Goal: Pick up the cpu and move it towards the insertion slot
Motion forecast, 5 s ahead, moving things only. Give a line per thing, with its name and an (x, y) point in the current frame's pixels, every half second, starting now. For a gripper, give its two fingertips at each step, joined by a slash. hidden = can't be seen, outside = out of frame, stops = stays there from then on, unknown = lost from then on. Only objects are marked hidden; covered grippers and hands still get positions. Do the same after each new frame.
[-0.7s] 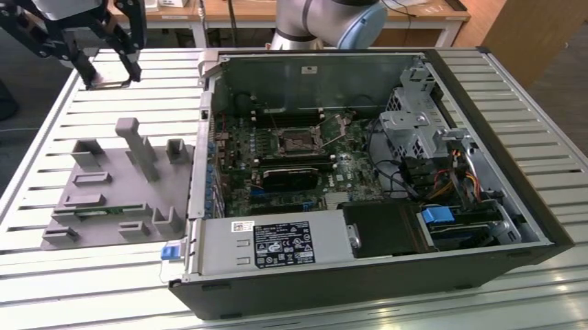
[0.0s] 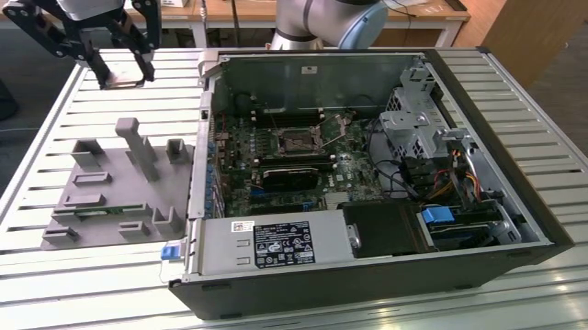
square silver CPU: (125, 75) (137, 75) (150, 75) (164, 74) (177, 73) (190, 72) (203, 72) (215, 72) (227, 72) (239, 72) (254, 72)
gripper: (150, 76)/(113, 79) (162, 75)/(125, 79) (174, 75)/(137, 79) (187, 75)/(151, 78) (200, 75)/(163, 78) (211, 75)/(175, 78) (223, 74)/(187, 77) (234, 74)/(198, 77) (245, 74)/(210, 77) (258, 74)/(223, 76) (273, 74)/(239, 76)

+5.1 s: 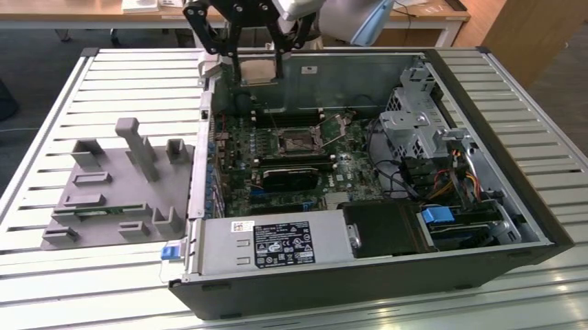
square silver CPU: (257, 72) (270, 72) (282, 71) (292, 71) (299, 70) (306, 70) (309, 69) (310, 68) (310, 66) stops
gripper: (276, 74)/(242, 76) (291, 74)/(257, 76) (302, 74)/(269, 76) (311, 74)/(278, 76) (316, 72)/(284, 74) (322, 72)/(291, 74) (325, 72)/(295, 74) (326, 73)/(296, 74) (325, 72)/(296, 73) (325, 69)/(296, 70) (324, 67)/(296, 68)

